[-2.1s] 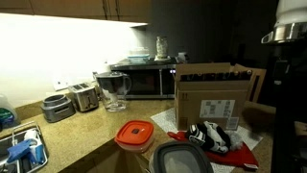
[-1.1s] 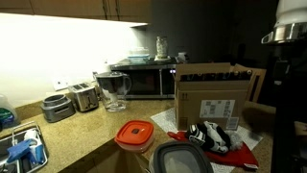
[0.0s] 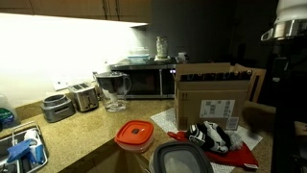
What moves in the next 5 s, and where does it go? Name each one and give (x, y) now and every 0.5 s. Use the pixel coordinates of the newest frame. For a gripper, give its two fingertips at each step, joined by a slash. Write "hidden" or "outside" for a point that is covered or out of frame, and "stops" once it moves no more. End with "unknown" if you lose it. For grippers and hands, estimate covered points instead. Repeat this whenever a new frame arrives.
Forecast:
black robot gripper: (275, 105)/(288, 110) (254, 80)/(270, 83) (231, 75)/(247, 78) (209, 74)/(225, 75) (203, 84)/(220, 86) (205, 94)/(222, 96) (208, 99)/(224, 100) stops

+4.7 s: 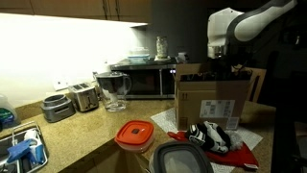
black robot gripper: (209, 99)/(224, 100) (209, 99)/(224, 100) (202, 92)/(217, 93) (198, 89)/(213, 89) (196, 89)/(212, 88) (195, 97)/(210, 96) (192, 109)/(207, 108) (191, 114)/(207, 113) (191, 115)/(207, 114) (192, 114)/(208, 113) (193, 111)/(209, 110)

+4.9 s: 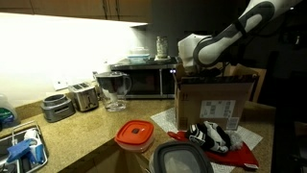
black robot gripper: (193, 113)/(208, 112) (195, 104)/(210, 103) (196, 95)/(212, 94) (198, 87)/(213, 87) (200, 86)/(215, 85) (203, 90)/(218, 88) (206, 94)/(221, 92) (210, 97)/(224, 95) (213, 100)/(226, 97) (213, 102)/(226, 99) (213, 105)/(226, 102)

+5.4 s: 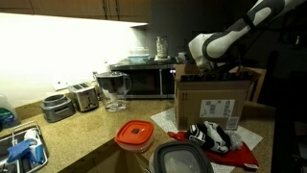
black robot gripper: (212, 105)/(225, 102) (210, 109)/(224, 106) (208, 115)/(222, 112) (207, 113)/(221, 110) (207, 111)/(221, 108) (206, 106)/(220, 104) (203, 97)/(218, 96) (200, 88)/(216, 88) (198, 78)/(214, 78) (197, 84)/(213, 85) (209, 108)/(225, 108)

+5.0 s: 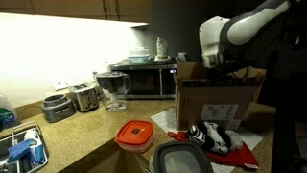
cardboard box: (217, 97) (229, 99) (223, 101) (214, 101) stops
black and white beanie: (213, 138) (222, 143) stops
red oven mitt: (219, 150) (225, 155) (227, 156) stops
black robot gripper: (209, 108)/(225, 108) (223, 123)/(241, 123) (222, 124)/(240, 125) (214, 115)/(232, 116) (206, 109)/(222, 110) (197, 107)/(214, 108) (194, 107)/(210, 107) (193, 107)/(207, 106) (195, 107)/(204, 106) (197, 107)/(201, 107) (198, 106)/(201, 106)

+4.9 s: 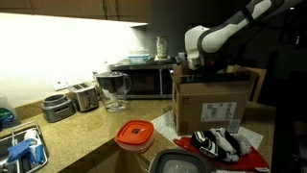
black robot gripper: (197, 107)/(201, 107) (200, 102)/(204, 101) (201, 95)/(205, 95) (202, 88)/(206, 88) (198, 87)/(208, 88) (192, 92)/(207, 93) (191, 98)/(206, 98) (190, 103)/(205, 102) (189, 106)/(204, 105) stops

